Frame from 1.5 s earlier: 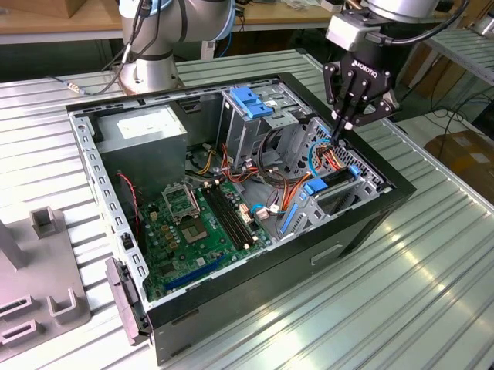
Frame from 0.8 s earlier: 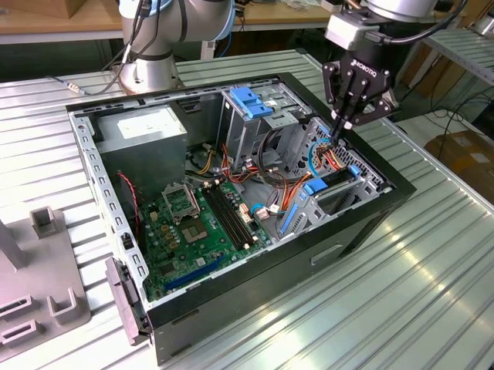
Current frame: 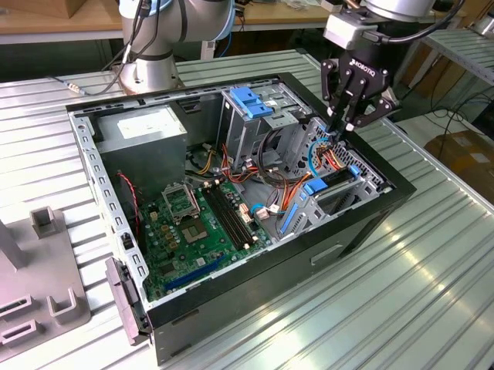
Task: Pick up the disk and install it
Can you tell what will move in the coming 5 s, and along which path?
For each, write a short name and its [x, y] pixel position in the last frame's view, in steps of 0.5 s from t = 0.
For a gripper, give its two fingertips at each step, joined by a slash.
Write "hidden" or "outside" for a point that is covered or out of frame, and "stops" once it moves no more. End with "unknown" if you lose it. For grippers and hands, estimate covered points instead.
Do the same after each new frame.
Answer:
gripper: [336, 133]/[341, 137] [333, 130]/[343, 138] [332, 130]/[342, 137] [330, 130]/[340, 137] [332, 132]/[341, 139] [330, 132]/[339, 139] [333, 136]/[335, 138] [334, 138]/[334, 138] [332, 138]/[336, 140] [330, 139]/[336, 144] [331, 143]/[334, 145]

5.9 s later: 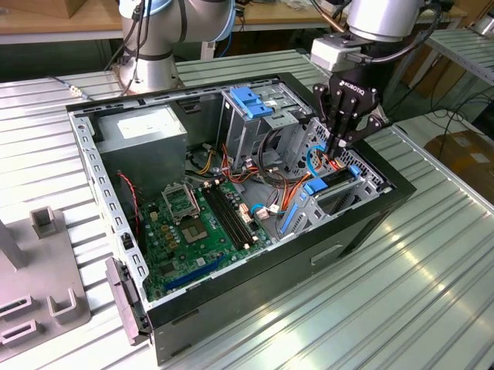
gripper: [334, 152]/[336, 154] [336, 158]/[339, 160] [337, 162]/[340, 164] [338, 164]/[341, 166] [338, 166]/[341, 168] stops

